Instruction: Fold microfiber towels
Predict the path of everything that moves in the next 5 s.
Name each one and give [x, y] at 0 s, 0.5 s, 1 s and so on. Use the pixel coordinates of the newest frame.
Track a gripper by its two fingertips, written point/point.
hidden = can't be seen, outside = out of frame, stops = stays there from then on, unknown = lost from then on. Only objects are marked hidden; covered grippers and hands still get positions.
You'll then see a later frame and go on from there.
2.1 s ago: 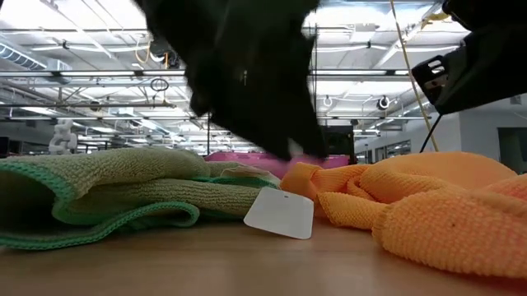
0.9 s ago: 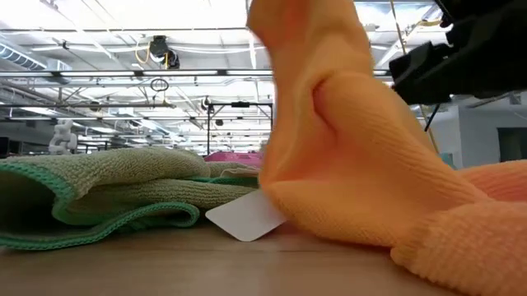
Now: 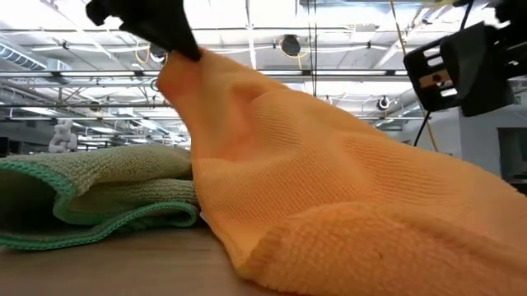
orange microfiber towel: [350, 191] [348, 194] [348, 198] [363, 171] [373, 132] [378, 120] [382, 116] [365, 133] [352, 148] [351, 153] [350, 155]
robot's left gripper: [196, 58]/[199, 58] [178, 86]/[181, 86] [185, 89]/[188, 89] [197, 88]/[209, 86] [268, 37]/[289, 16] [345, 31]/[374, 8] outside [317, 26]/[318, 25] [322, 42]/[323, 42] [320, 60]/[322, 59] [307, 80]/[309, 79]
robot's right gripper: outside/[466, 106] outside/[436, 211] [508, 290]/[457, 273] [490, 163]/[488, 163] [408, 1]/[407, 1] outside outside outside/[401, 21] outside/[337, 18] [348, 30]/[334, 51] [324, 40]/[318, 59]

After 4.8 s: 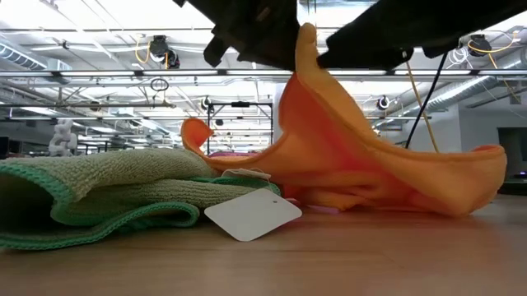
orange microfiber towel: [350, 155] [350, 156] [350, 157] [350, 157] [349, 157] [350, 157] [350, 157] [349, 157] [348, 157] [355, 161] [363, 165]
robot's left gripper: [315, 68]/[316, 68] [316, 74]/[317, 74] [317, 74]/[319, 73] [316, 75]/[317, 75] [316, 74]/[318, 73] [317, 74]/[318, 74] [316, 73]/[318, 73] [318, 73]/[319, 73] [318, 73]/[319, 73] [318, 71]/[326, 66] [283, 91]/[299, 82]
robot's right gripper: [327, 45]/[320, 63] [325, 42]/[318, 61] [320, 45]/[316, 65] [301, 51]/[301, 71] [296, 49]/[295, 62] [301, 61]/[301, 62] [315, 53]/[311, 63] [307, 39]/[303, 57] [300, 54]/[300, 55] [362, 53]/[362, 53] [429, 82]/[429, 82]

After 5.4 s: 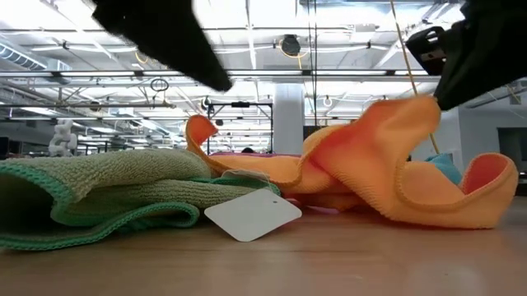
orange microfiber towel: [369, 169] [371, 170] [371, 170] [371, 170] [373, 173] [373, 173] [376, 170] [385, 156] [385, 158] [377, 158] [381, 160]
robot's left gripper: [225, 84]/[231, 83] [217, 101]/[208, 118] [208, 137]/[209, 148] [249, 113]/[260, 118] [266, 105]/[277, 108] [266, 105]/[277, 108] [259, 98]/[266, 102] [219, 115]/[202, 129] [219, 149]/[197, 161] [176, 110]/[164, 121] [216, 160]/[217, 163]
robot's right gripper: [440, 103]/[440, 103] [444, 110]/[444, 110] [449, 117]/[449, 117] [450, 121]/[446, 121] [489, 123]/[447, 131] [456, 142]/[434, 145] [460, 133]/[459, 133] [486, 80]/[485, 80] [489, 90]/[488, 90] [475, 92]/[474, 93] [475, 91]/[474, 92]

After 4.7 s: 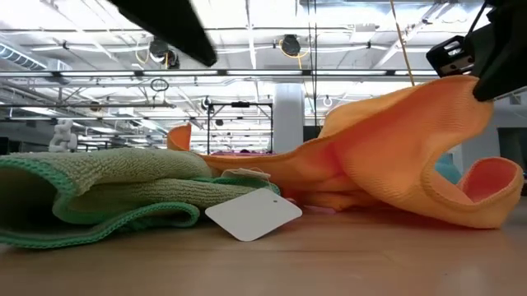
orange microfiber towel: [381, 160] [381, 160] [374, 163] [369, 166] [367, 166] [363, 167] [357, 167] [354, 168] stops
pale green towel with tag: [119, 196] [115, 202] [72, 192] [40, 185] stops
robot's left gripper: [214, 66]/[212, 63] [179, 221]/[179, 222] outside [139, 84]/[138, 85] [263, 94]/[256, 90] [228, 147]/[209, 152] [186, 178]/[149, 182] [201, 172]/[165, 180] [187, 176]/[157, 180] [190, 174]/[166, 180] [167, 185]/[142, 189]
robot's right gripper: [475, 92]/[474, 92] [475, 92]/[474, 92] [477, 94]/[476, 94] [474, 90]/[473, 90] [471, 92]/[470, 92] [451, 92]/[450, 92] [418, 92]/[417, 92] [419, 92]/[418, 92] [419, 92]/[419, 92] [420, 94]/[420, 94] [423, 99]/[422, 99]

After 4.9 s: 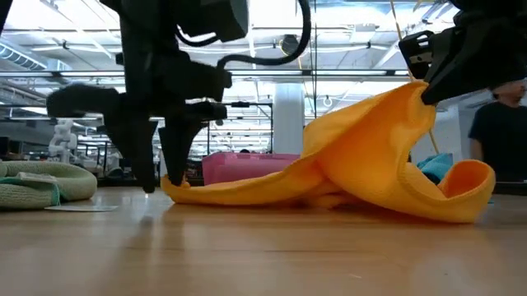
orange microfiber towel: [351, 169] [348, 169] [346, 170] [350, 171] [351, 170] [341, 152] [331, 134] [305, 79] [299, 54] [303, 56] [315, 59]
robot's left gripper: [176, 187]/[151, 192] [156, 179]/[132, 184] [176, 169]/[152, 178] [196, 172]/[172, 180] [191, 178]/[169, 182] [158, 174]/[156, 174] [154, 137]/[153, 137] outside outside outside outside
robot's right gripper: [422, 97]/[421, 97] [424, 101]/[423, 101] [454, 119]/[453, 119] [462, 122]/[461, 122] [474, 122]/[473, 122] [455, 126]/[454, 126] [412, 108]/[412, 108] outside outside outside outside

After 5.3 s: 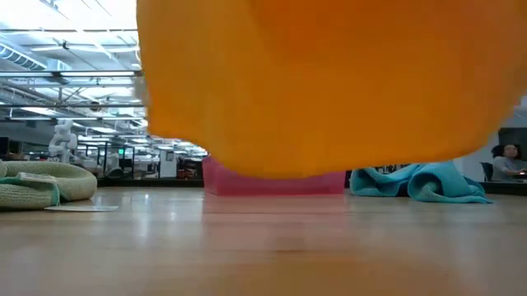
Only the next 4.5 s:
orange microfiber towel: [329, 62] [346, 2] [320, 77] [294, 152] [284, 190] [284, 197] [279, 196] [268, 194] [272, 196] [272, 196]
robot's left gripper: outside outside [165, 90]/[165, 90] [157, 111]/[158, 112] [163, 122]/[167, 124] [224, 61]/[232, 56] [363, 112]/[374, 106] [304, 203]/[314, 205] [325, 153]/[336, 151] [384, 167]/[397, 164]
robot's right gripper: outside outside [383, 104]/[382, 104] [379, 121]/[378, 122] [383, 119]/[382, 123] [488, 112]/[468, 134] outside/[520, 182] outside [525, 190]/[496, 191] outside/[508, 163]

